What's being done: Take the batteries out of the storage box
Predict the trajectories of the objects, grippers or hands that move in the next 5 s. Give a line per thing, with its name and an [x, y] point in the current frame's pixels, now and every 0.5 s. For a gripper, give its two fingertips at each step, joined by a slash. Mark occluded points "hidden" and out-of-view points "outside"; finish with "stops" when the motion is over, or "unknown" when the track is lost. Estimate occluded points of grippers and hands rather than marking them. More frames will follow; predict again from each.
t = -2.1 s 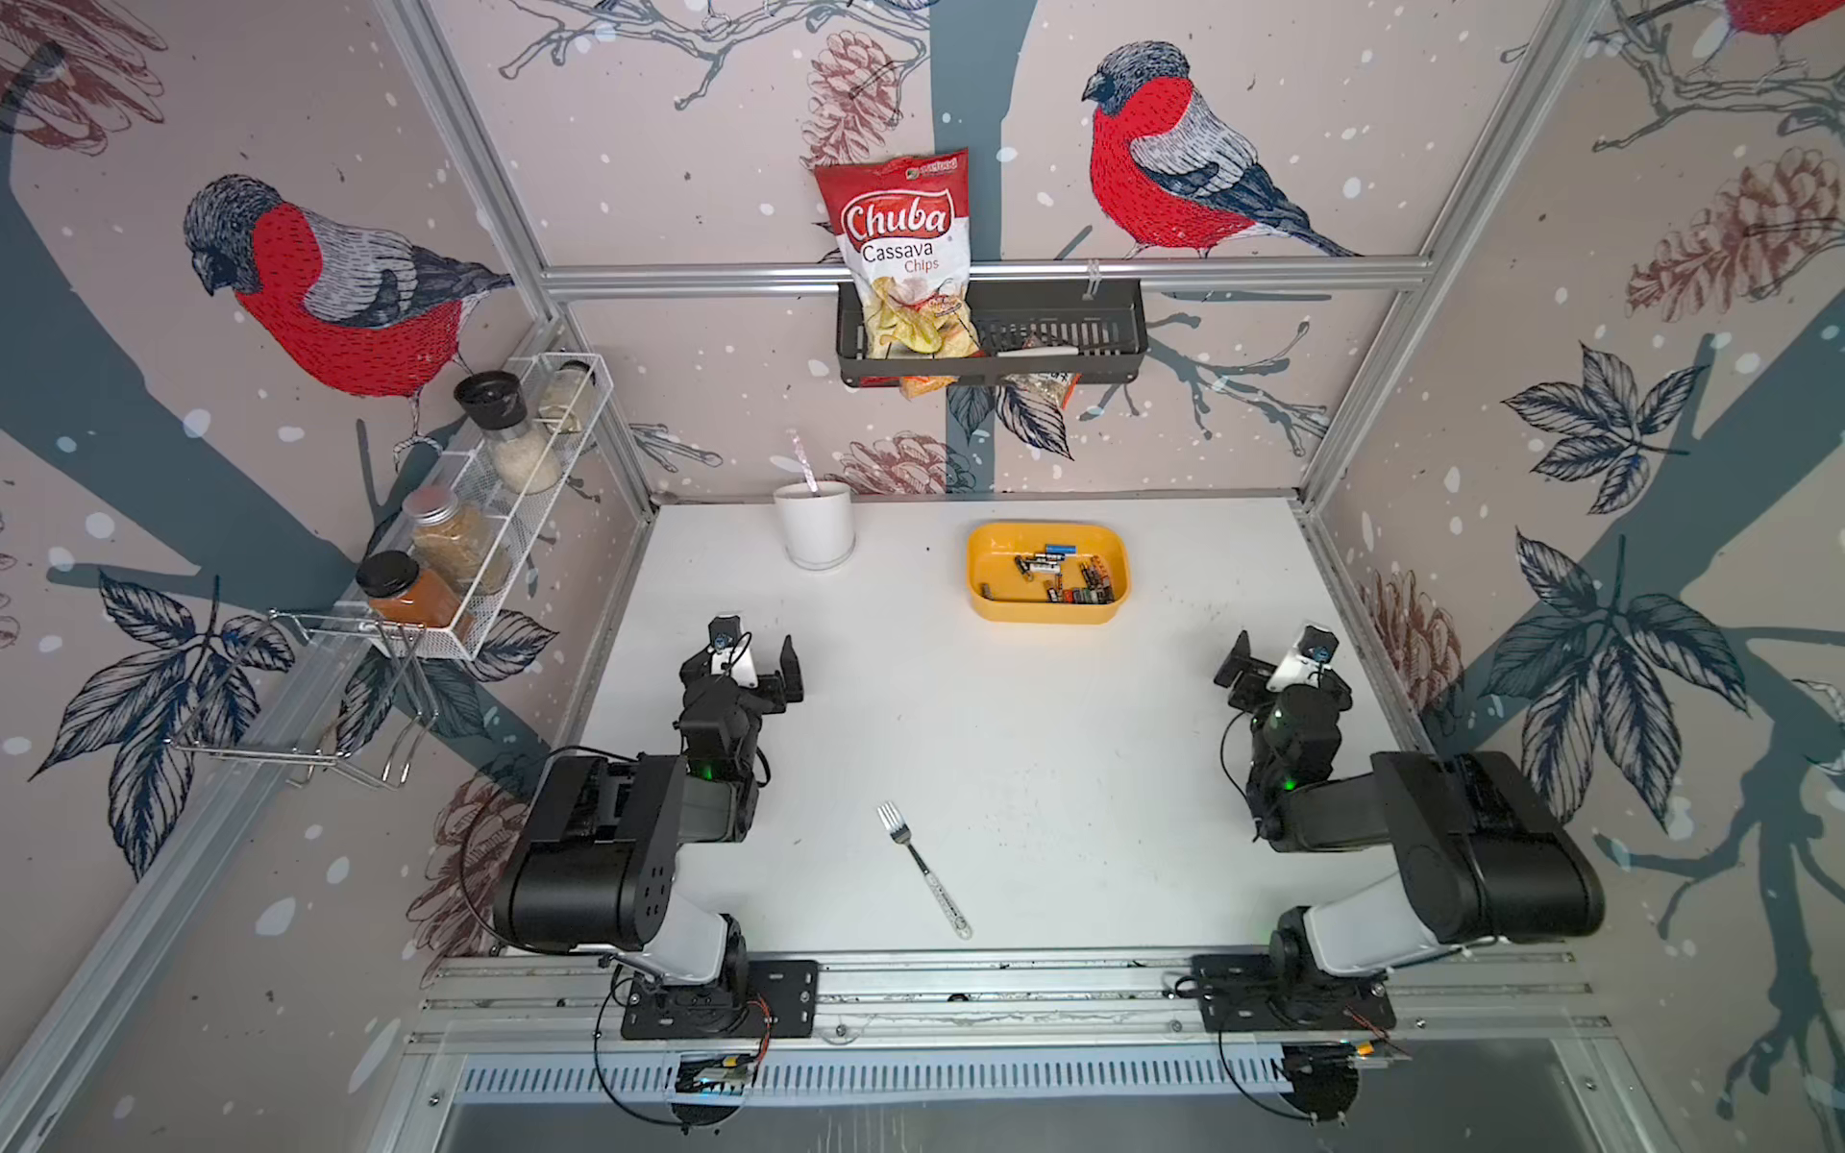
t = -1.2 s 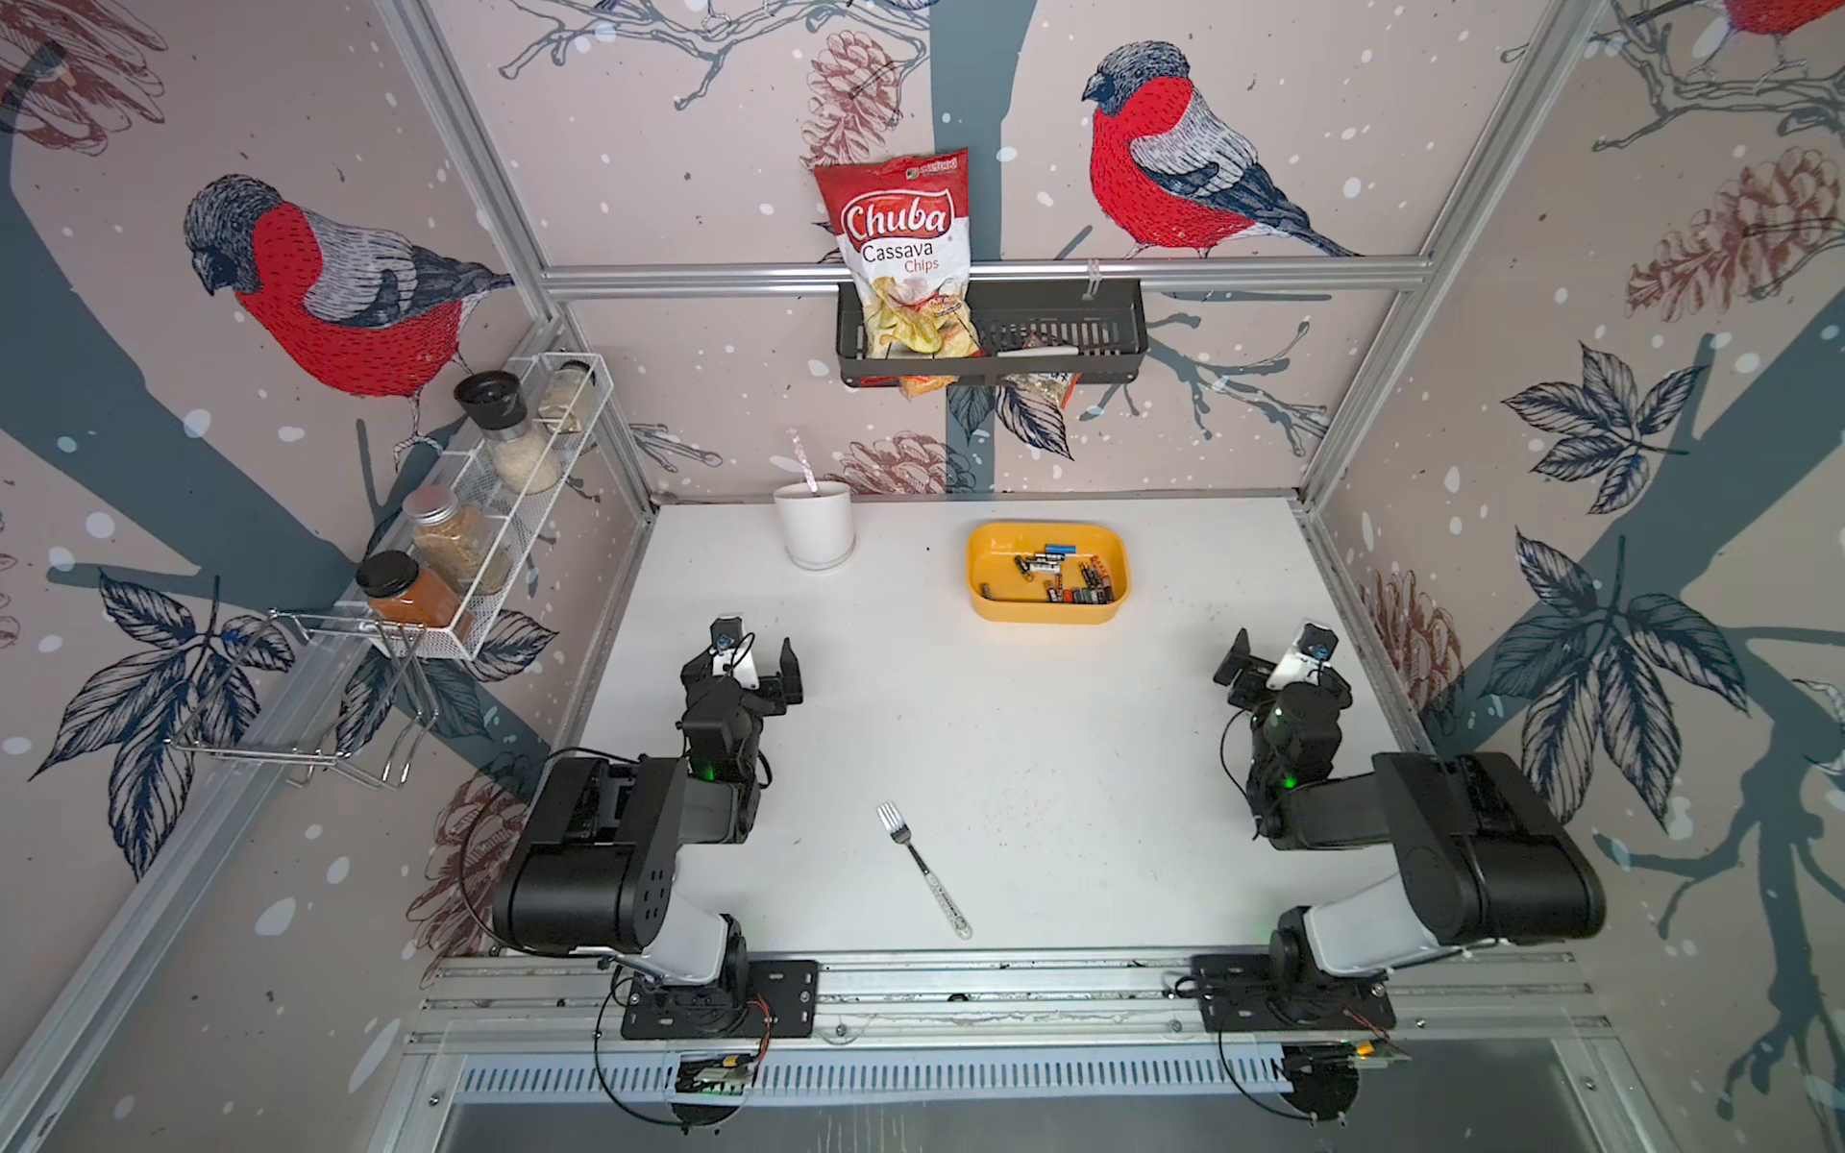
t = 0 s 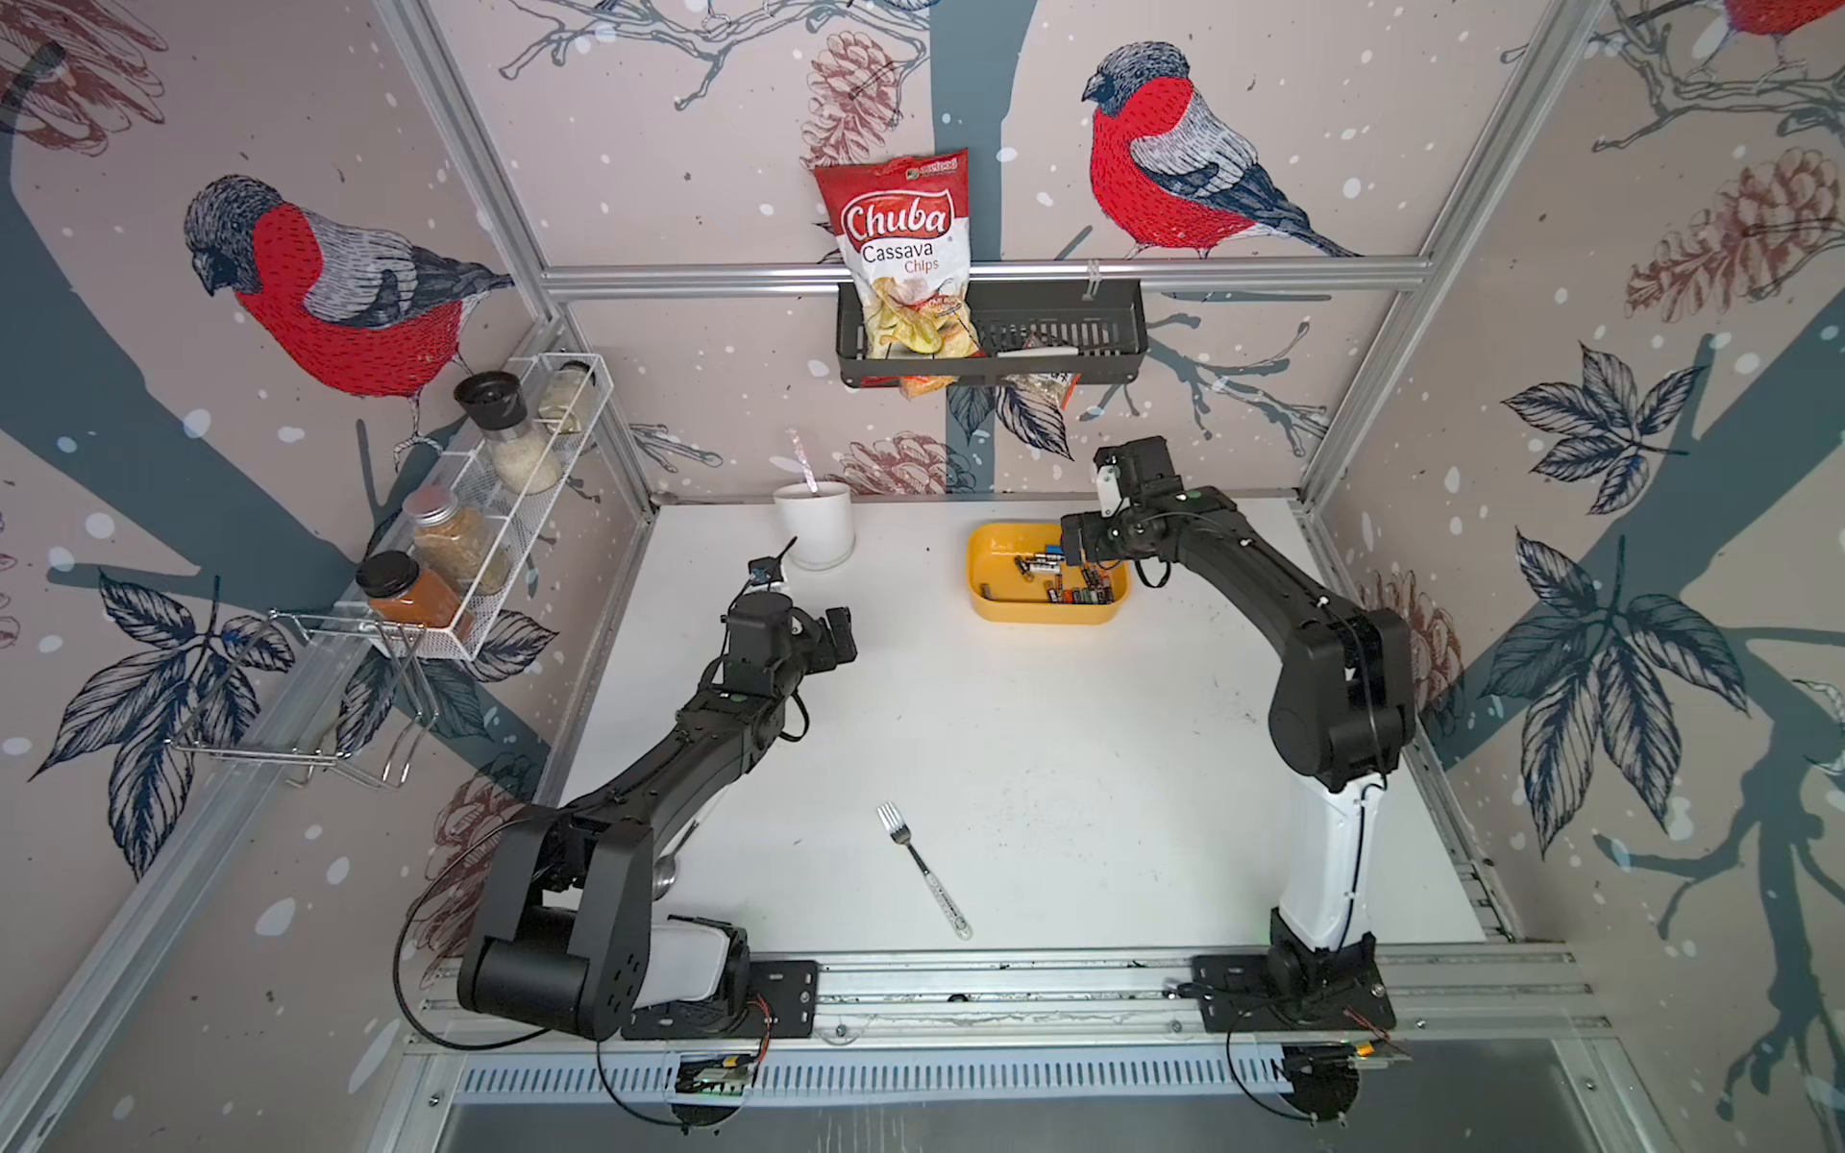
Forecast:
yellow storage box: [1046, 571] [1046, 571] [1047, 571] [1048, 579] [1039, 608] [1019, 635] [993, 649] [981, 651] stops
black battery: [1032, 562] [1032, 562] [1033, 563] [1035, 565] hidden hidden hidden hidden hidden [989, 640] [989, 640]
white battery: [1046, 568] [1046, 568] hidden hidden hidden hidden hidden hidden [989, 663] stops
black and copper battery: [1049, 582] [1049, 582] hidden hidden hidden hidden hidden hidden [960, 666] stops
grey battery: [1070, 574] hidden hidden hidden hidden hidden hidden hidden [1003, 654] stops
robot's left gripper: [781, 624]/[844, 611] [806, 626]/[868, 615] [815, 625]/[877, 615] [820, 623]/[881, 614] [815, 621]/[878, 612] [810, 625]/[873, 615] [806, 632]/[870, 621] [802, 633]/[867, 621] [802, 631]/[867, 618] [822, 646]/[885, 635] [828, 647]/[890, 636]
robot's right gripper: [1064, 544]/[1124, 537] [1051, 564]/[1108, 568] [1042, 584]/[1095, 593] [1039, 605]/[1093, 609] [994, 657]/[1049, 656] [927, 686]/[981, 679] [885, 702]/[943, 695] [866, 674]/[924, 674] [916, 617]/[972, 616] [949, 616]/[991, 614] [960, 632]/[1002, 629]

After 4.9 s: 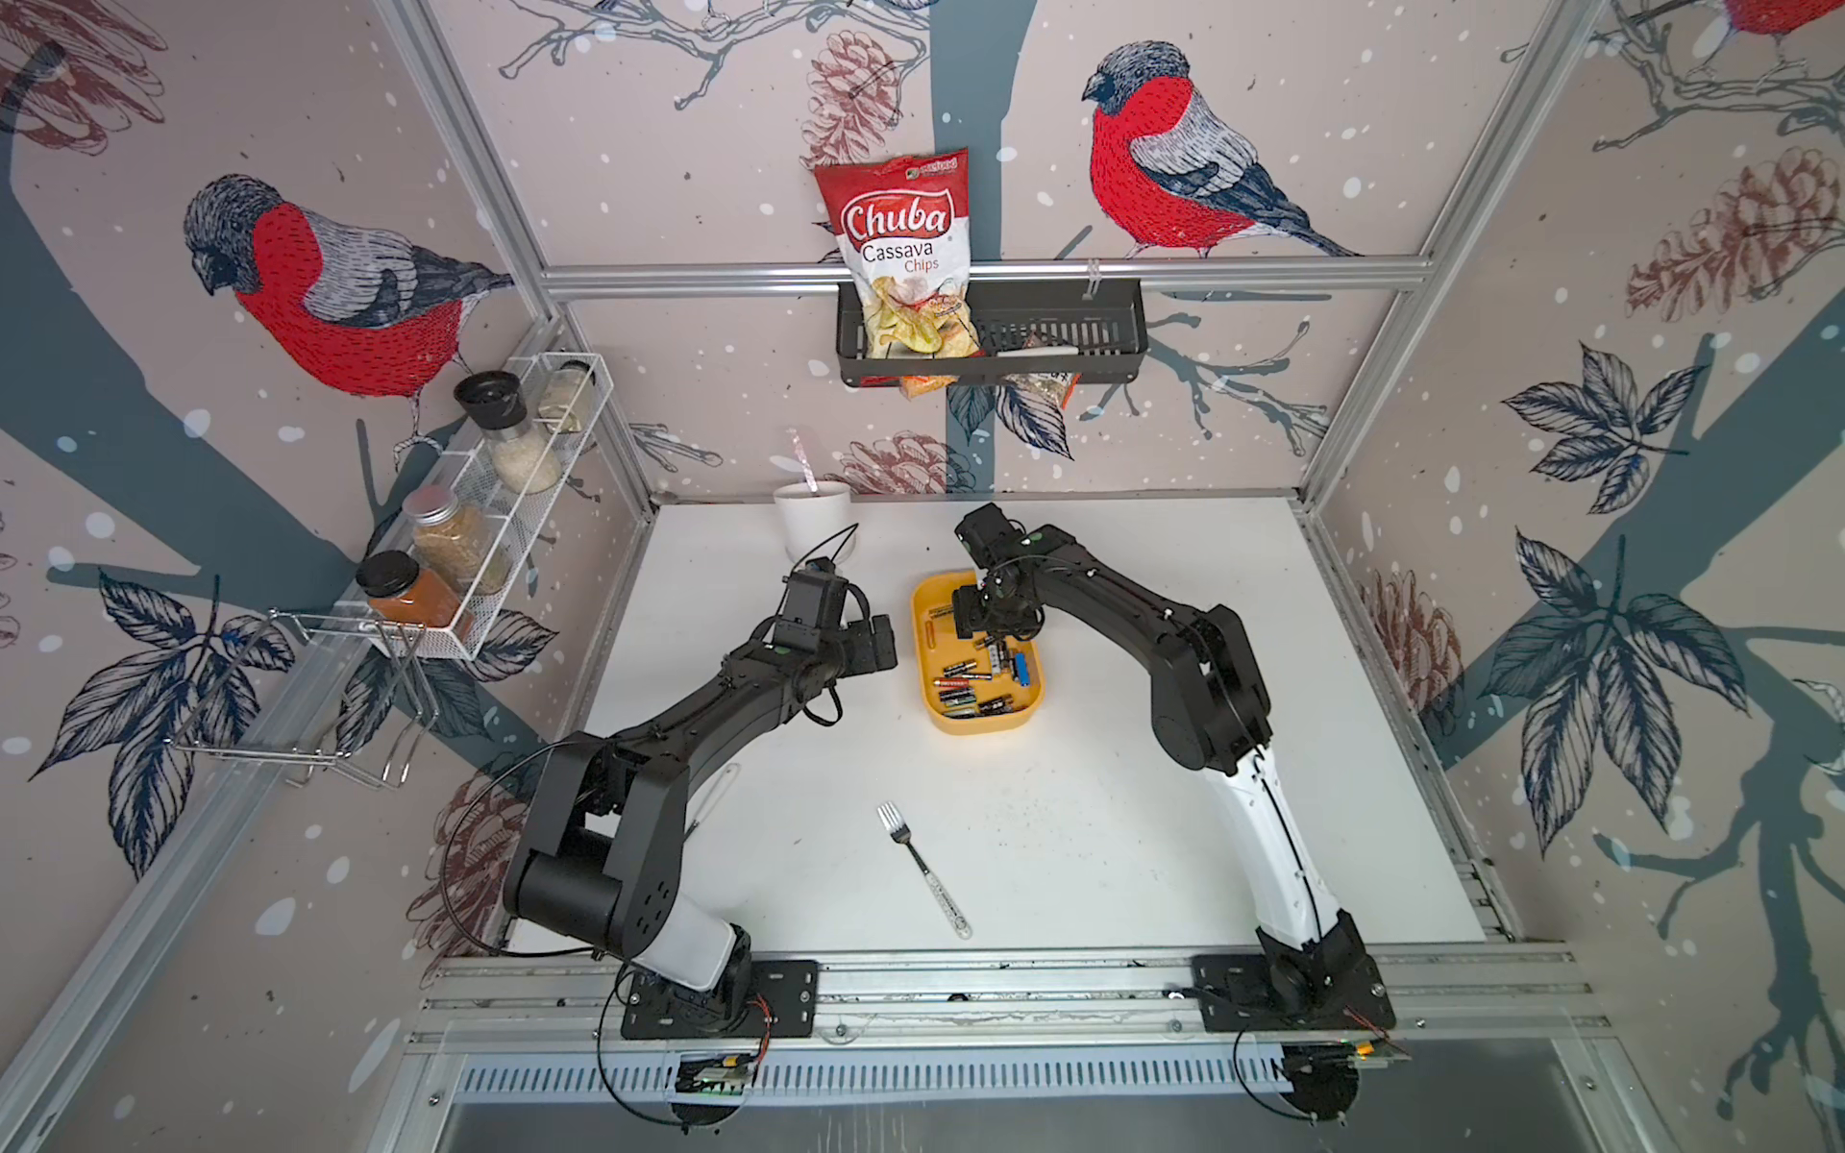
black battery: [989, 640] hidden hidden hidden hidden hidden hidden [995, 605] [1043, 640] [1065, 668] [1064, 675]
robot's left gripper: [828, 647]/[890, 636] [830, 645]/[891, 634] [835, 640]/[896, 630] [835, 641]/[897, 630] [835, 644]/[896, 634] [835, 645]/[895, 635] [834, 643]/[895, 633] [842, 631]/[903, 622] [848, 624]/[908, 617] stops
robot's right gripper: [960, 630]/[1002, 628] [957, 637]/[996, 634] [958, 637]/[1000, 632] [962, 646]/[992, 642] [965, 648]/[982, 645] [960, 644]/[976, 642] [963, 646]/[973, 644] [974, 605]/[984, 604] [1045, 615]/[1056, 615] [1058, 659]/[1068, 659] [1056, 670]/[1067, 669]

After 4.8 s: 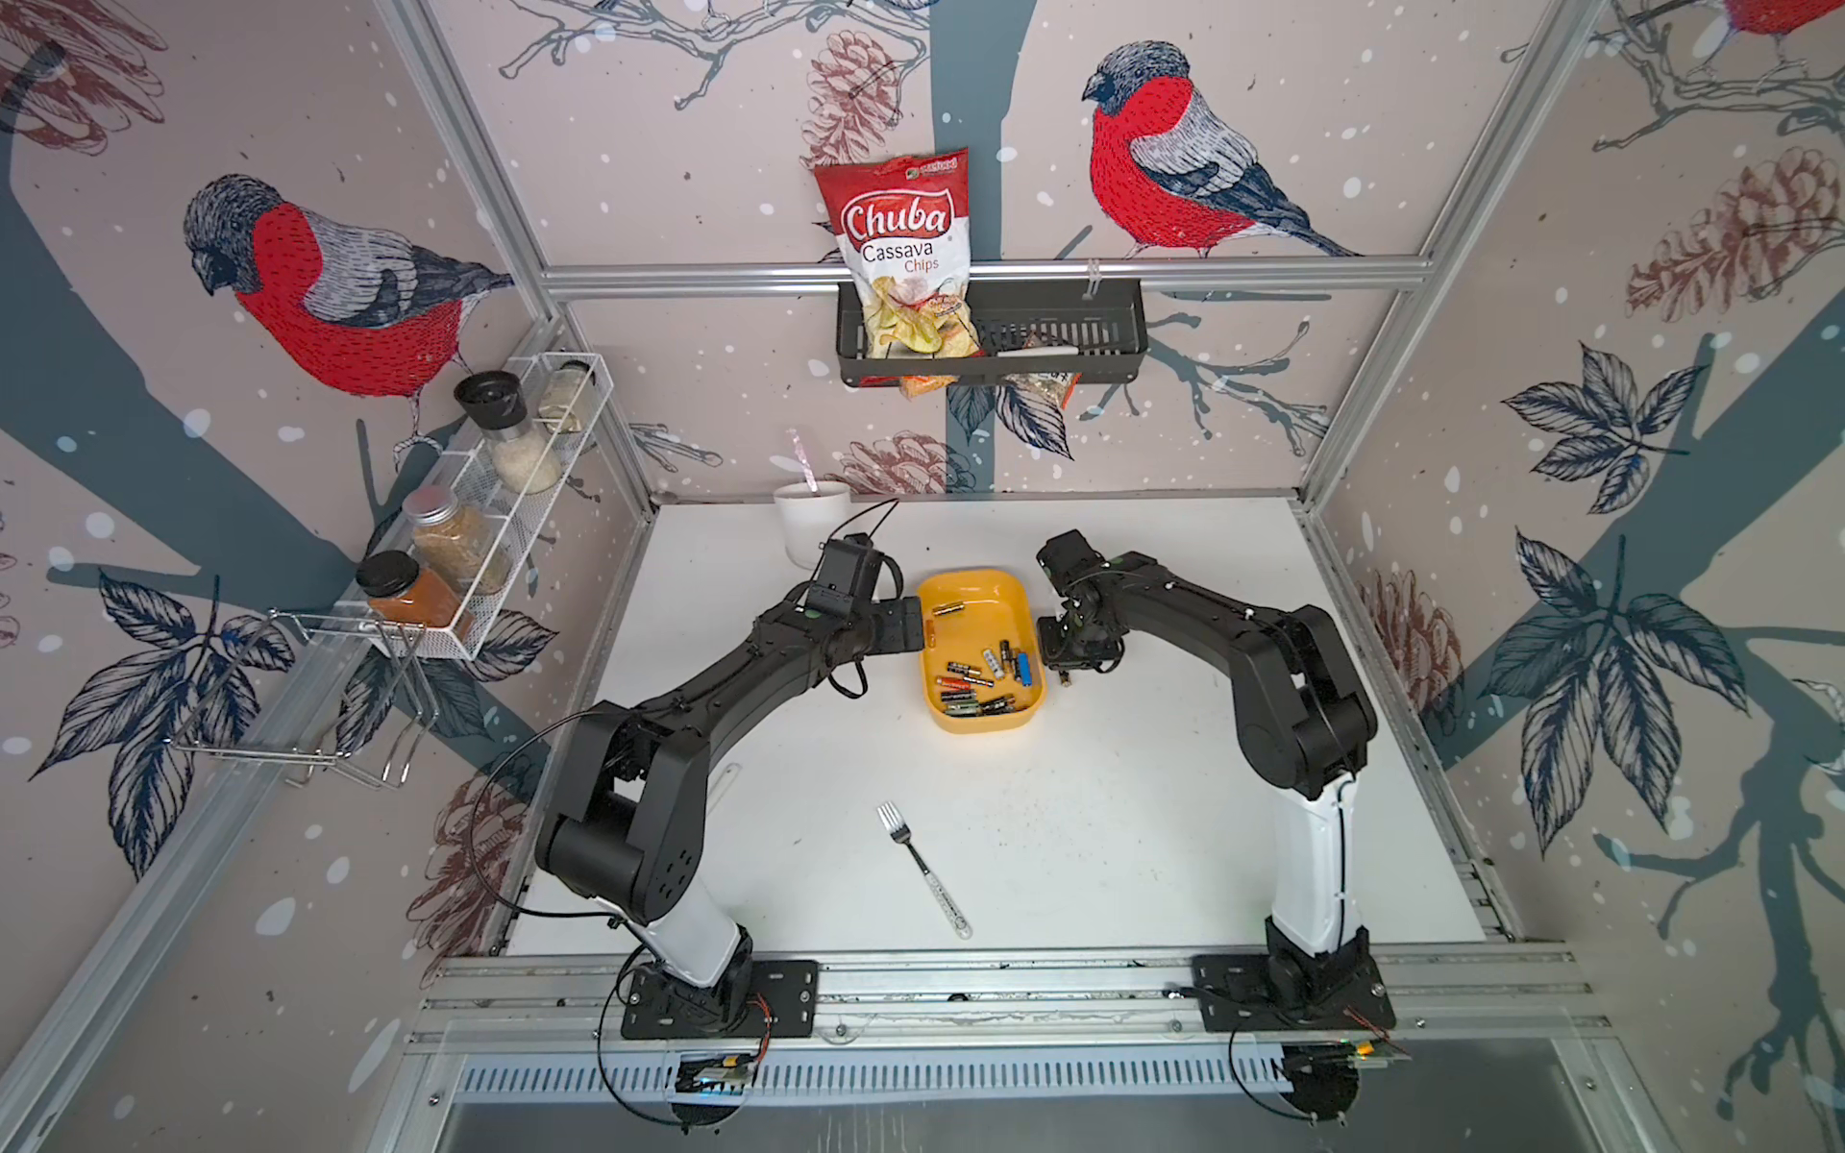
robot's left gripper: [857, 627]/[918, 621] [862, 629]/[923, 624] [865, 628]/[926, 624] [882, 619]/[943, 620] [940, 633]/[995, 641] [974, 654]/[1001, 657] [983, 655]/[1005, 657] [988, 665]/[1000, 666] [990, 664]/[1000, 666] [982, 644]/[993, 644] [937, 617]/[948, 617]
robot's right gripper: [1055, 664]/[1066, 664] [1054, 671]/[1068, 670] [1050, 669]/[1071, 668] [1051, 656]/[1076, 654] [1070, 629]/[1097, 629] [1084, 619]/[1111, 619] [1087, 618]/[1114, 618] [1087, 617]/[1114, 618] [1083, 618]/[1111, 618] [1067, 609]/[1096, 608] [1042, 595]/[1071, 594]

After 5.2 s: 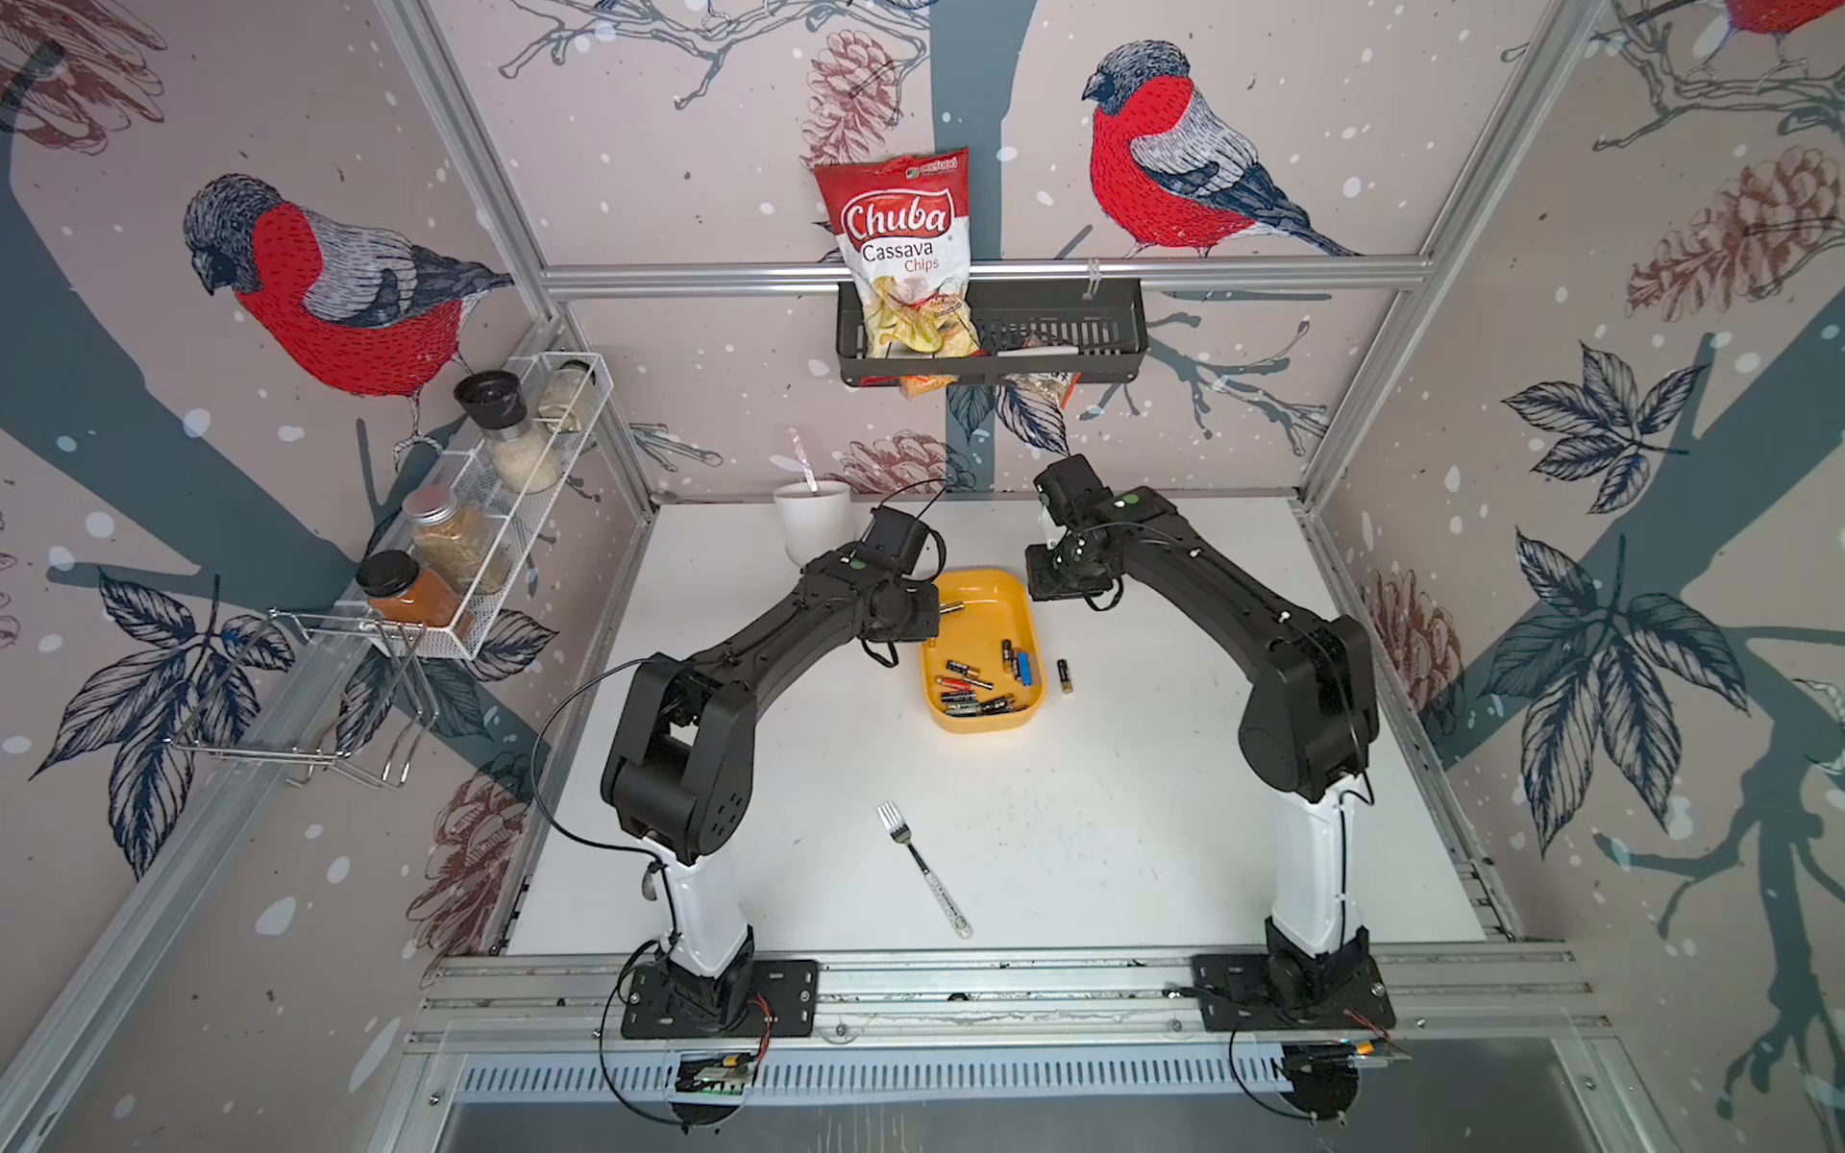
robot's left gripper: [914, 624]/[924, 623] [888, 664]/[899, 663] [886, 682]/[896, 682] [887, 684]/[897, 684] [887, 679]/[900, 679] [883, 672]/[904, 673] [870, 657]/[893, 656] stops
robot's right gripper: [1031, 589]/[1061, 587] [1022, 595]/[1051, 593] [1019, 600]/[1049, 597] [1019, 603]/[1049, 600] [1013, 603]/[1044, 599] [985, 620]/[1014, 614] [958, 656]/[984, 647] [954, 668]/[978, 660] [955, 672]/[975, 665] [963, 666]/[974, 662] [974, 634]/[984, 631]

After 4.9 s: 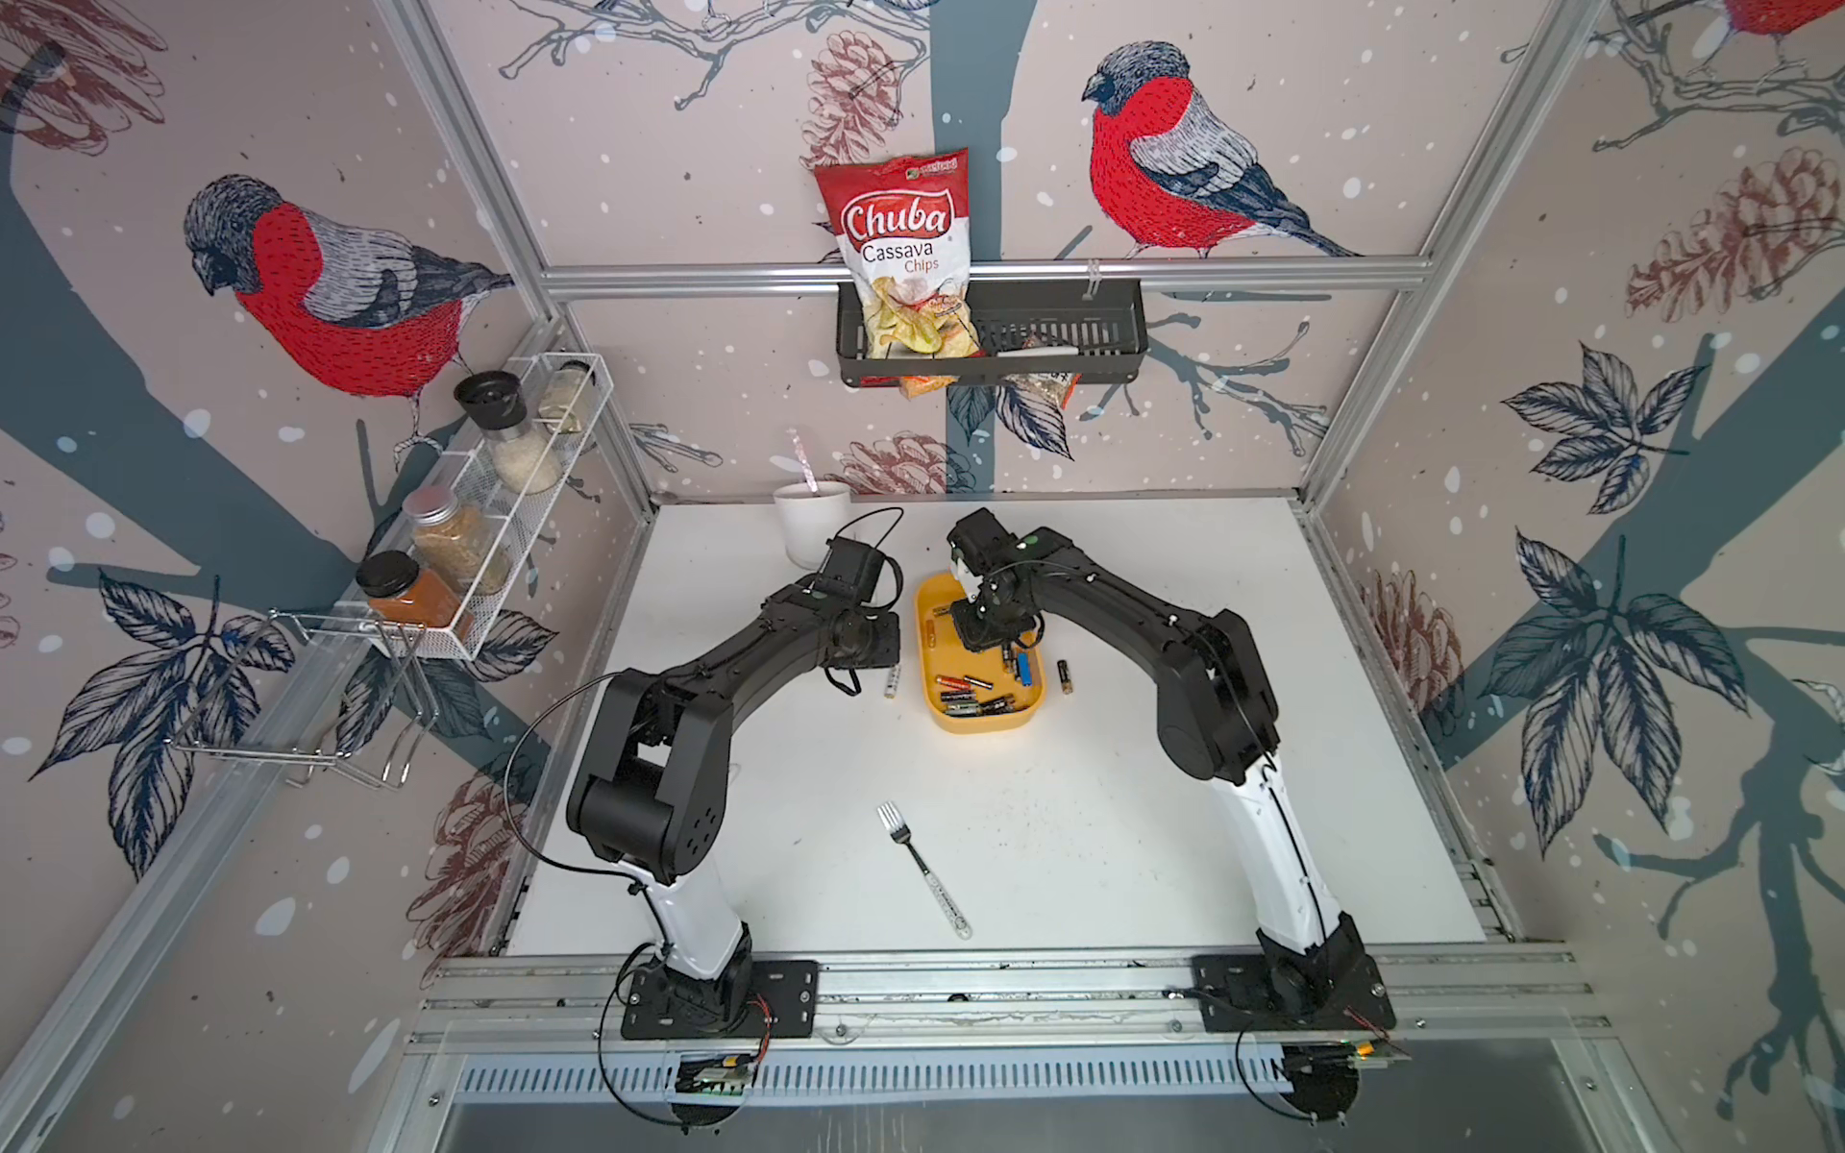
robot's left gripper: [867, 650]/[891, 649] [868, 649]/[892, 647] [871, 649]/[895, 648] [873, 650]/[897, 648] [875, 650]/[899, 649] [875, 650]/[899, 649] [875, 650]/[899, 648] [885, 638]/[909, 637] [933, 627]/[957, 628] [984, 650]/[1008, 653] [994, 648]/[1017, 651]
robot's right gripper: [969, 643]/[979, 640] [1024, 608]/[1035, 606] [1075, 646]/[1087, 645] [1081, 667]/[1092, 665] [1080, 677]/[1092, 676] [1079, 681]/[1092, 680] [1076, 679]/[1092, 677] [1075, 665]/[1092, 664] [1077, 650]/[1095, 649] [1086, 645]/[1103, 644] [1094, 643]/[1112, 643]

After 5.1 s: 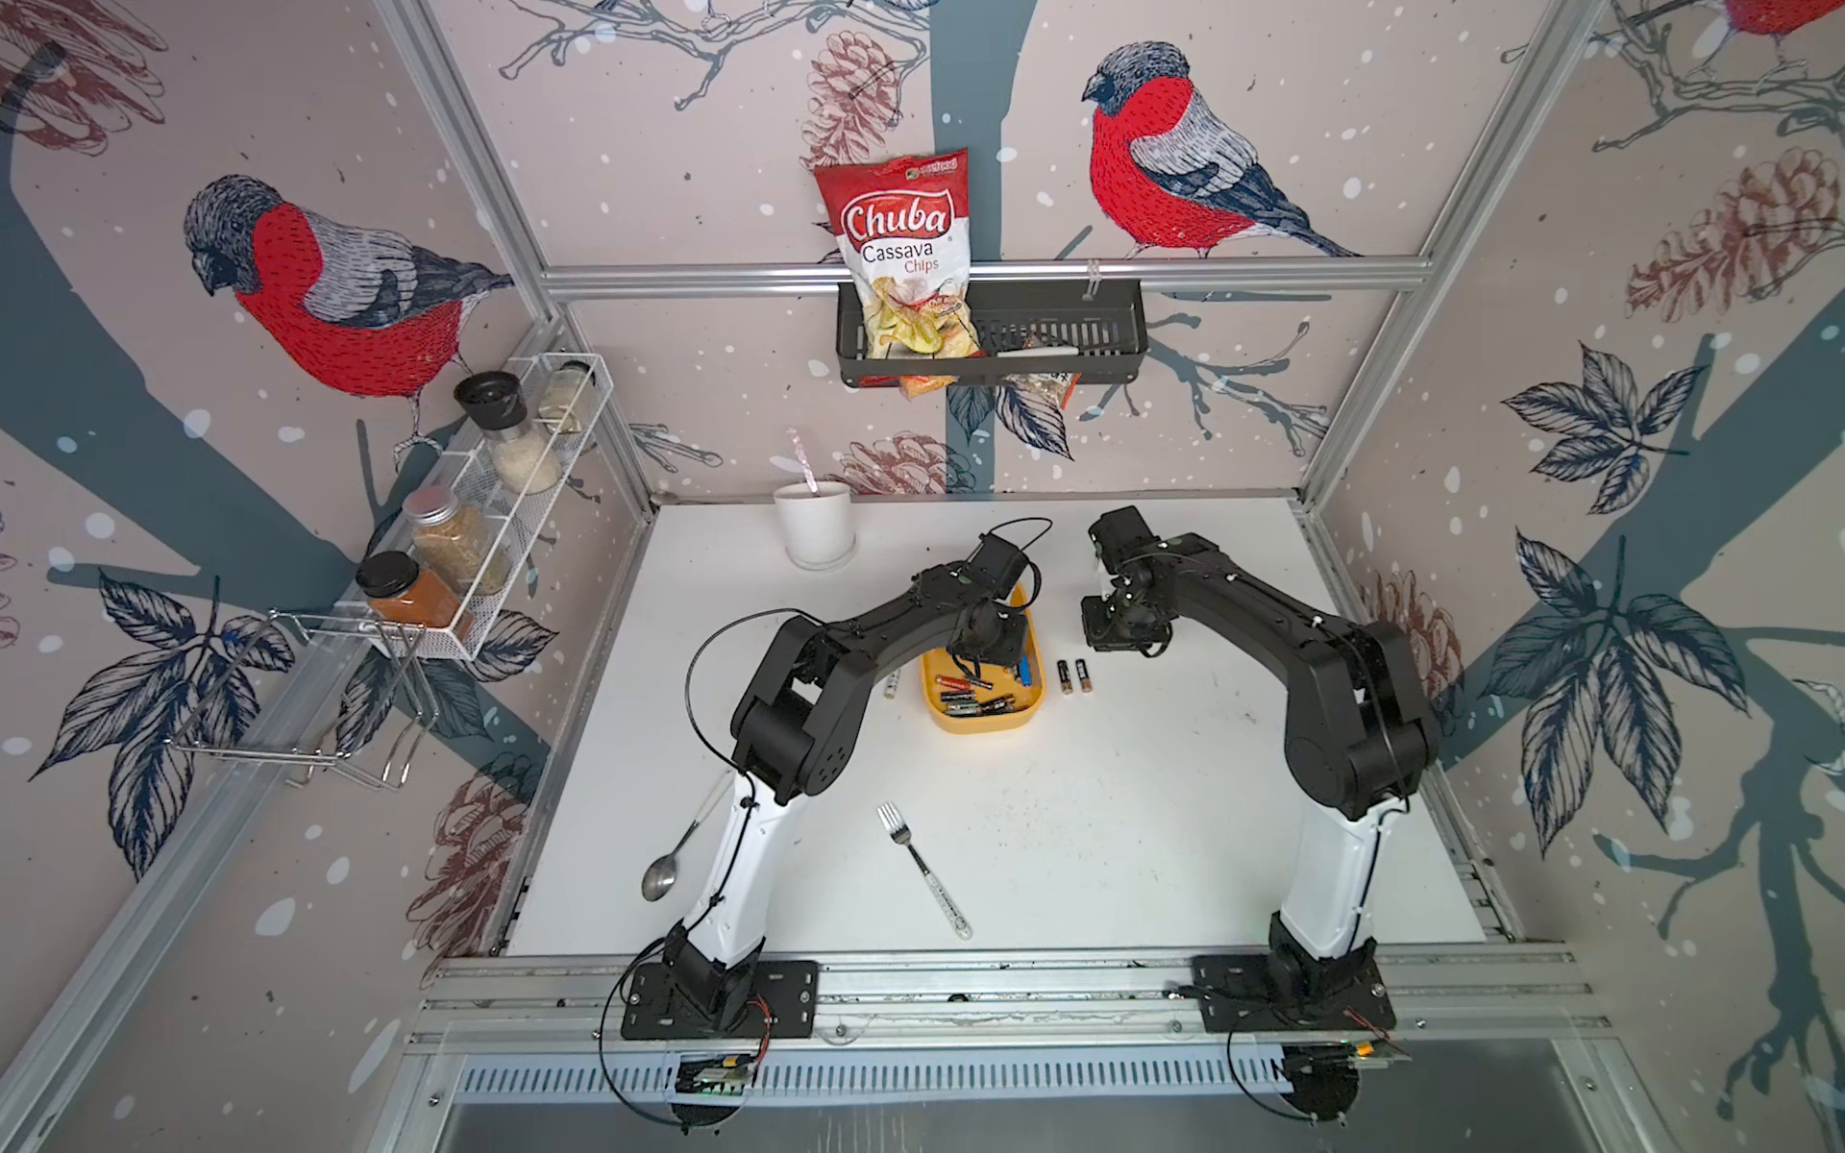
robot's left gripper: [994, 650]/[1015, 653] [992, 657]/[1010, 660] [991, 657]/[1003, 660] [989, 656]/[1000, 658] [957, 635]/[968, 635] [893, 628]/[904, 627] [866, 673]/[877, 672] stops

